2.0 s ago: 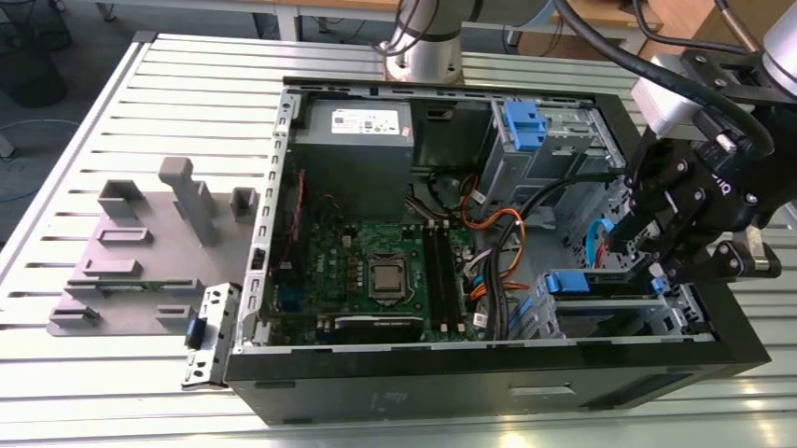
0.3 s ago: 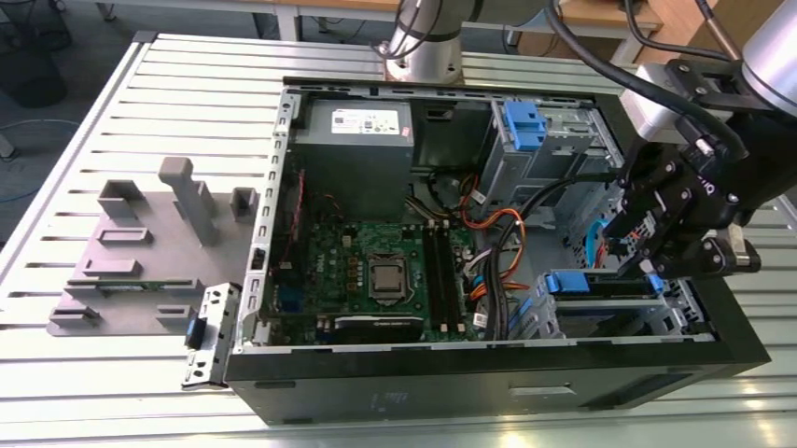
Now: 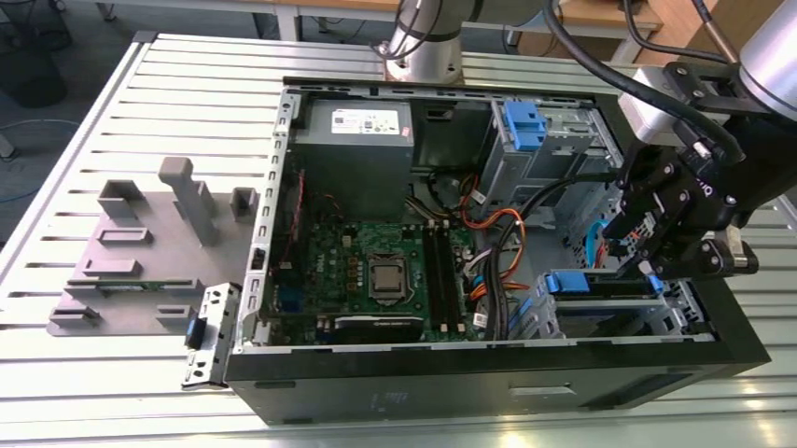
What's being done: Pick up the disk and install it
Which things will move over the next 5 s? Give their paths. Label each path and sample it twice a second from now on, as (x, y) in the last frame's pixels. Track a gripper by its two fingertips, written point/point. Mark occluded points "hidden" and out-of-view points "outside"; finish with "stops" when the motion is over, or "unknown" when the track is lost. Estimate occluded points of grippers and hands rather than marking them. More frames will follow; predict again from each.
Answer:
black robot gripper: (604, 236)/(619, 275) (605, 238)/(618, 273) (608, 246)/(614, 265) (609, 250)/(612, 261) (609, 250)/(611, 260) (609, 250)/(611, 260) (607, 252)/(610, 262) (606, 254)/(609, 263) stops

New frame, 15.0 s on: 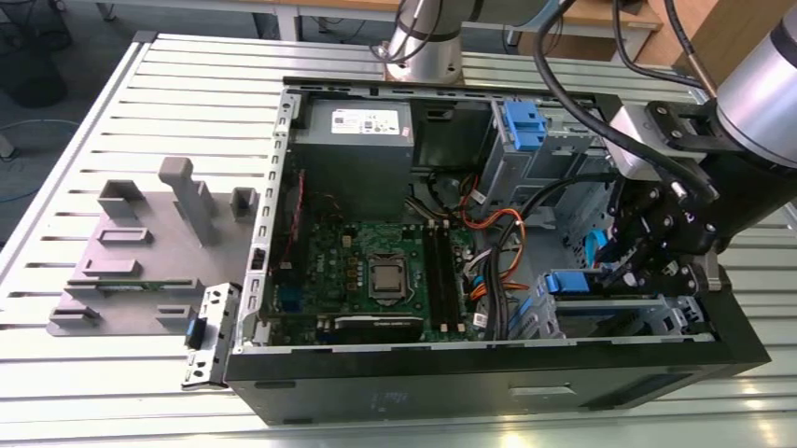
black robot gripper: (595, 256)/(605, 284) (603, 250)/(614, 278) (604, 249)/(615, 276) (605, 249)/(616, 276) (611, 249)/(623, 276) (617, 249)/(628, 276) (621, 249)/(632, 276) (624, 248)/(635, 275) (624, 245)/(635, 273) stops

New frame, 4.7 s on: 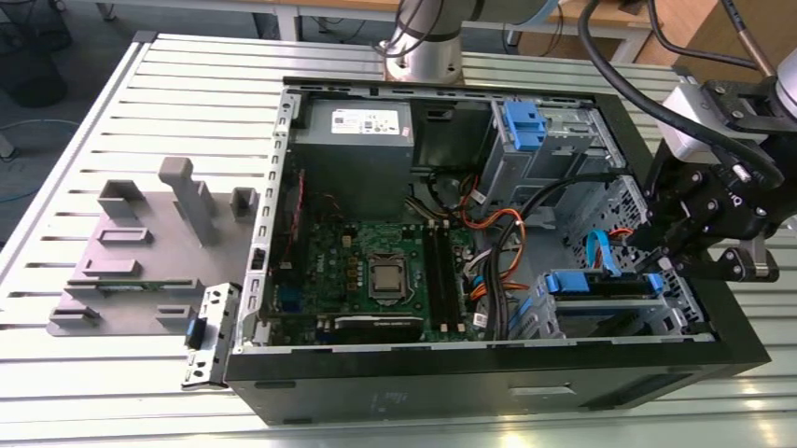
black robot gripper: (628, 243)/(639, 269) (628, 243)/(639, 269) (628, 242)/(639, 268) (630, 239)/(641, 266) (630, 236)/(641, 263) (629, 233)/(640, 260) (628, 231)/(639, 257) (628, 228)/(638, 254) stops

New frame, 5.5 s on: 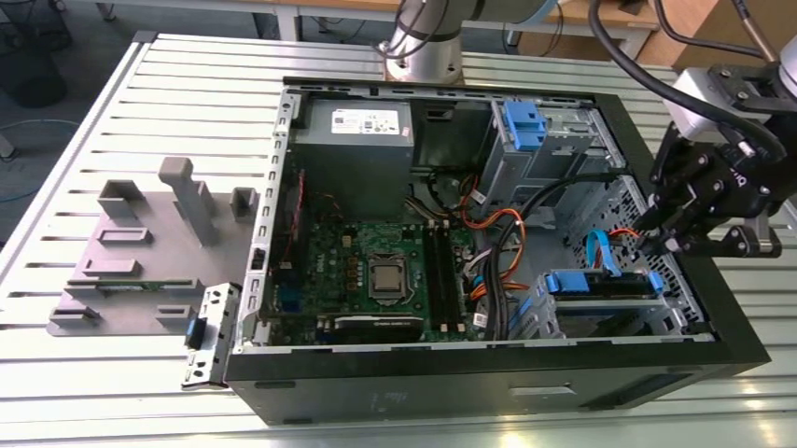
black robot gripper: (634, 225)/(643, 250) (633, 227)/(641, 252) (632, 228)/(639, 254) (632, 230)/(638, 255) (630, 232)/(636, 254) (629, 233)/(633, 252) (627, 235)/(631, 250) (626, 237)/(629, 249) stops

